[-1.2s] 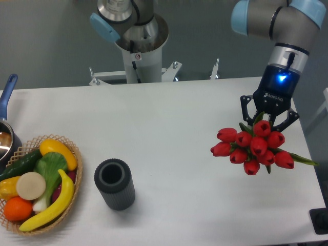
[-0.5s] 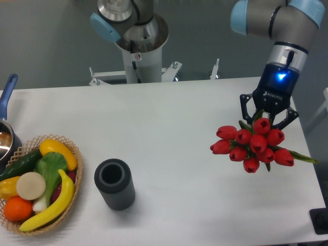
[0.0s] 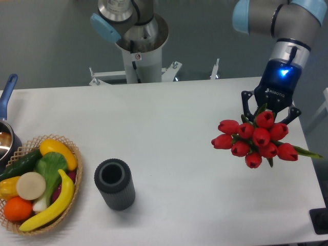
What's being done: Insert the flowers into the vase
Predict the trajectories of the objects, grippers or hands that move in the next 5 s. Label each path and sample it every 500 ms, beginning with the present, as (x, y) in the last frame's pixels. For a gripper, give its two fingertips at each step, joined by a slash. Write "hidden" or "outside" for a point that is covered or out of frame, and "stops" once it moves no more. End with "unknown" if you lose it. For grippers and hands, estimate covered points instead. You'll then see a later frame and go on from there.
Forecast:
red tulip bouquet: (257, 140) (235, 134) (185, 124) (144, 119) (108, 115) (81, 114) (84, 123) (88, 132) (94, 141) (101, 150) (107, 158)
gripper: (262, 142)/(249, 137) (245, 147)/(232, 141) (196, 149)/(184, 140) (134, 146)/(126, 135) (96, 144)/(89, 133) (86, 142)/(80, 131) (88, 148)/(82, 136) (94, 158)/(88, 146) (101, 166)/(95, 154) (111, 173)/(105, 162) (112, 176)/(106, 165)

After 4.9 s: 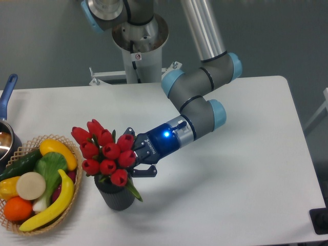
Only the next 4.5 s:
red tulip bouquet: (107, 157) (106, 159) (108, 160) (113, 164) (105, 168) (99, 171) stops
gripper: (112, 176)/(106, 164) (111, 176)/(105, 165) (111, 177)/(103, 161) (114, 179)/(103, 159) (121, 181)/(104, 152) (127, 176)/(109, 148) (189, 166)/(164, 145) (264, 139)/(232, 127) (300, 102)/(267, 96) (299, 77)/(267, 70)

